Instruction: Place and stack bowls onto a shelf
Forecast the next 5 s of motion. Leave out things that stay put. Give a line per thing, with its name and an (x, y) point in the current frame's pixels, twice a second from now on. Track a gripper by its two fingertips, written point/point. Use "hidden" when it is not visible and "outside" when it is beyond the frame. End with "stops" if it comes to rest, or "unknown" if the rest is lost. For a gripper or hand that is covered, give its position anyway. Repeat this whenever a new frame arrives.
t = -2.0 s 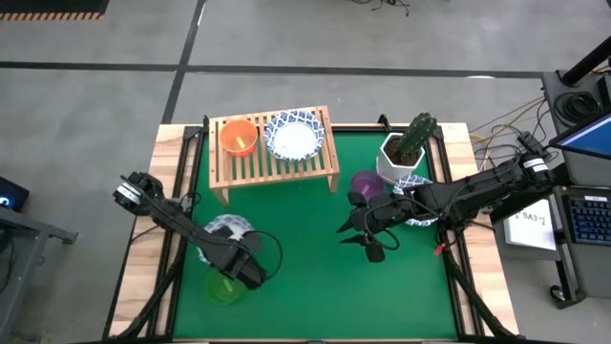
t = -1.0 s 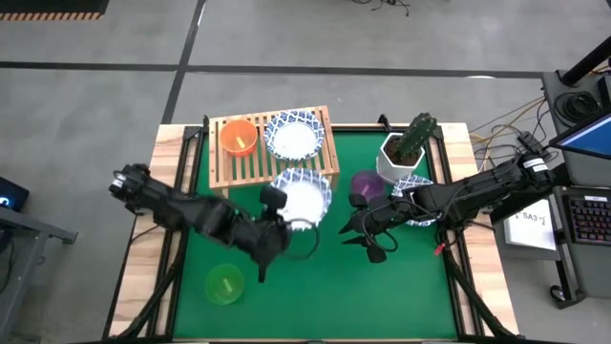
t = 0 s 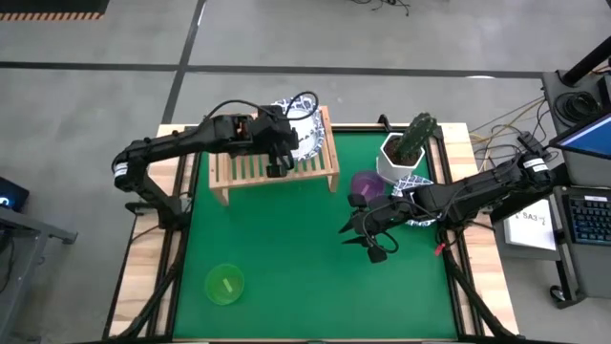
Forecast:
purple plastic bowl: (367, 186) (367, 186) (367, 186) (367, 186) (367, 186) (367, 186) (358, 198) (348, 211) (333, 232) (322, 255) (319, 263)
robot's left gripper: (291, 142)/(291, 142) (291, 139)/(292, 146) (285, 167)/(286, 179) (279, 225)/(277, 238) (273, 220)/(272, 231) (272, 217)/(272, 229) (272, 218)/(272, 229) (274, 219)/(274, 230) (285, 223)/(285, 239) (306, 242)/(302, 259) (316, 257)/(309, 272)
robot's right gripper: (342, 243)/(339, 234) (341, 241)/(338, 233) (341, 241)/(338, 233) (339, 230)/(338, 222) (353, 211)/(356, 204) (361, 205)/(363, 198) (358, 204)/(360, 199) (355, 211)/(355, 211) (337, 247)/(337, 247) (331, 268)/(331, 268) (330, 274)/(330, 274)

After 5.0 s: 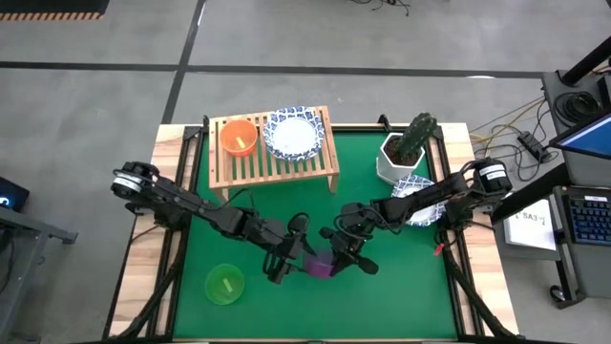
purple plastic bowl: (319, 263) (318, 256) (316, 252) (303, 241) (264, 188) (230, 125) (230, 122) (233, 128) (236, 133) stops
robot's left gripper: (316, 257)/(309, 272) (312, 266)/(312, 266) (311, 266)/(311, 266) (304, 266)/(304, 266) (260, 200)/(260, 200) (235, 140)/(235, 140) (240, 133)/(240, 133) (244, 136)/(244, 136) (246, 140)/(249, 147) (244, 145)/(247, 152) (262, 195)/(263, 203)
robot's right gripper: (330, 274)/(330, 274) (325, 270)/(323, 268) (326, 264)/(319, 256) (328, 246)/(322, 236) (339, 243)/(332, 233) (333, 246)/(327, 236) (334, 246)/(327, 236) (334, 246)/(328, 236) (334, 246)/(328, 236) (334, 246)/(328, 237) (332, 229)/(332, 221)

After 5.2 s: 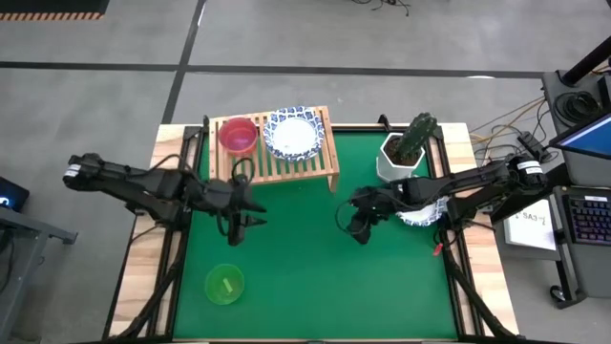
blue patterned paper bowl: (418, 201) (418, 201) (418, 203) (418, 205) (361, 203) (314, 191) (306, 142) (296, 128) (294, 134) stops
robot's left gripper: (266, 210)/(266, 219) (267, 210)/(268, 219) (267, 210)/(268, 219) (267, 210)/(268, 219) (267, 209)/(268, 219) (270, 205)/(271, 215) (270, 205)/(271, 215) (270, 205)/(271, 215) (269, 206)/(271, 215) (273, 210)/(274, 219) (263, 235)/(264, 243)
robot's right gripper: (345, 228)/(348, 221) (390, 210)/(398, 205) (387, 208)/(394, 205) (389, 212)/(390, 212) (358, 249)/(358, 248) (329, 204)/(329, 203) (315, 149)/(315, 149) (300, 153)/(301, 149) (307, 156)/(308, 146) (296, 151)/(296, 151) (297, 163)/(297, 163)

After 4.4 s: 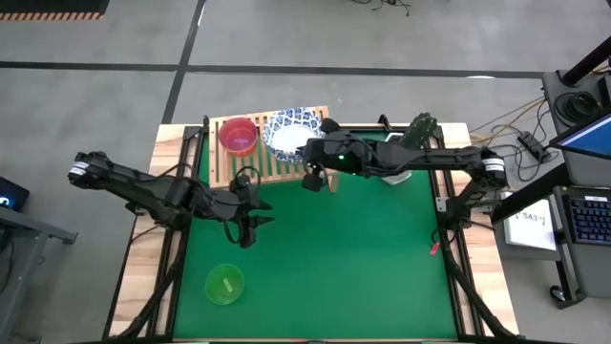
green plastic bowl: (224, 284) (224, 284) (224, 284) (224, 284) (228, 228) (231, 172) (229, 131) (230, 122) (235, 127) (237, 130) (239, 134)
robot's left gripper: (272, 208)/(273, 217) (269, 226)/(270, 234) (221, 266)/(222, 275) (222, 266)/(222, 273) (227, 275)/(227, 275) (230, 181)/(230, 181) (213, 117)/(213, 117) (220, 113)/(220, 113) (216, 111)/(221, 114) (211, 110)/(214, 113) (220, 129)/(221, 130)
robot's right gripper: (298, 149)/(298, 149) (295, 156)/(295, 156) (308, 209)/(308, 208) (316, 222)/(316, 222) (322, 224)/(322, 224) (334, 228)/(334, 228) stops

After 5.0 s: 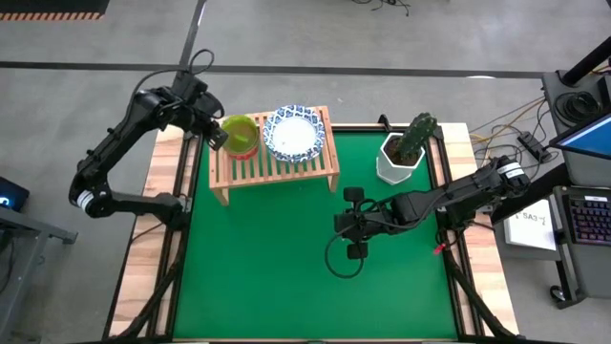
purple plastic bowl: (239, 137) (243, 147) (248, 157) (244, 154) (241, 149) stops
green plastic bowl: (239, 134) (243, 144) (248, 155) (243, 151) stops
orange plastic bowl: (240, 140) (244, 150) (249, 159) (245, 157) (241, 152) stops
robot's left gripper: (220, 129)/(221, 130) (230, 139)/(231, 140) (241, 145)/(242, 147) (239, 139)/(240, 141) (241, 129)/(243, 130) (249, 202)/(249, 204) (236, 208)/(235, 210) (230, 203)/(230, 206) (234, 207)/(234, 209) (235, 205)/(235, 207) (236, 201)/(235, 203)
robot's right gripper: (335, 223)/(335, 223) (332, 214)/(332, 214) (330, 211)/(330, 211) (330, 211)/(330, 211) (330, 211)/(330, 211) (339, 210)/(339, 210) (360, 200)/(360, 200) (367, 199)/(367, 199) (373, 204)/(373, 204) (390, 202)/(390, 201) (395, 215)/(395, 214)

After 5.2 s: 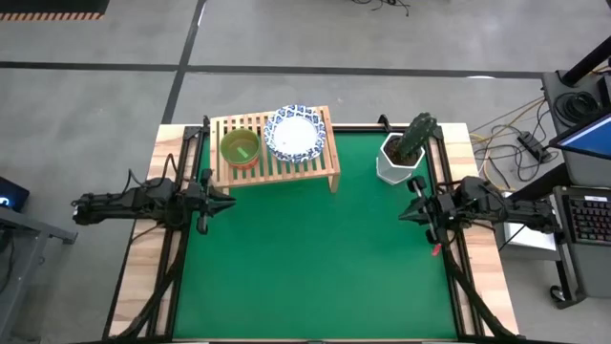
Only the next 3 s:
robot's right gripper: (397, 220)/(396, 220) (386, 206)/(386, 206) (383, 197)/(383, 197) stops

